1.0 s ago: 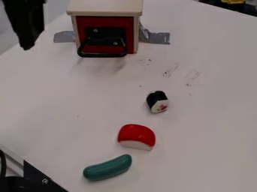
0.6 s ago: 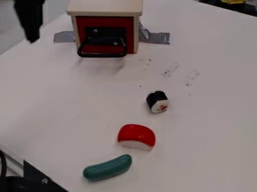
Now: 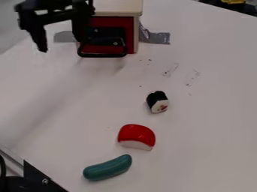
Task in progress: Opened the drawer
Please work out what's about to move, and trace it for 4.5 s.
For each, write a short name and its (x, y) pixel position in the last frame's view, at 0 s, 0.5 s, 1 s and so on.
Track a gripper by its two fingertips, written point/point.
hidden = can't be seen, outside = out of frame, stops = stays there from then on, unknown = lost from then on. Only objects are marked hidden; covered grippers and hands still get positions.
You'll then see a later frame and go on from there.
red-front wooden drawer: (106, 30) (106, 30) (106, 30) (103, 38) (100, 45) (97, 52) (94, 57) stops
black robot gripper: (43, 51)/(82, 42) (70, 54)/(93, 41) (80, 76)/(95, 61) (74, 87)/(88, 72) (69, 97)/(82, 82) (63, 107)/(77, 91) (57, 112)/(74, 95) (62, 52)/(94, 41) outside (31, 69)/(75, 75)

